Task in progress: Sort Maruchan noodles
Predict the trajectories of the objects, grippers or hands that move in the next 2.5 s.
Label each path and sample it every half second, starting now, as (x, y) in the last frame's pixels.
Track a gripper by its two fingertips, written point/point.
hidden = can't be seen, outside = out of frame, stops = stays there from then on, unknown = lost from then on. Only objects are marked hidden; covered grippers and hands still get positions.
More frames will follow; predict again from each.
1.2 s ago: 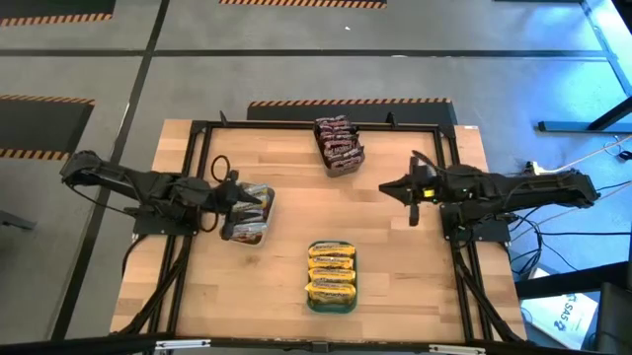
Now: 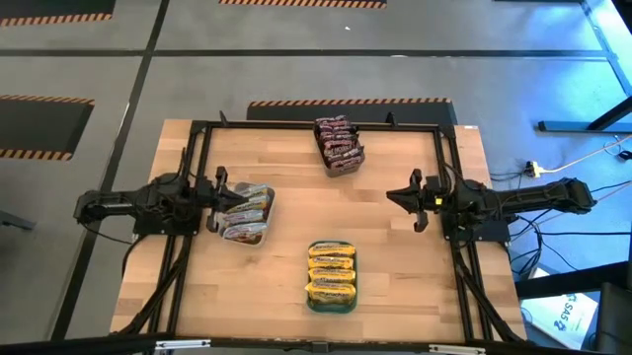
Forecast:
robot's right gripper: (387, 195)/(387, 194) (387, 203)/(387, 203) (396, 208)/(395, 207) stops

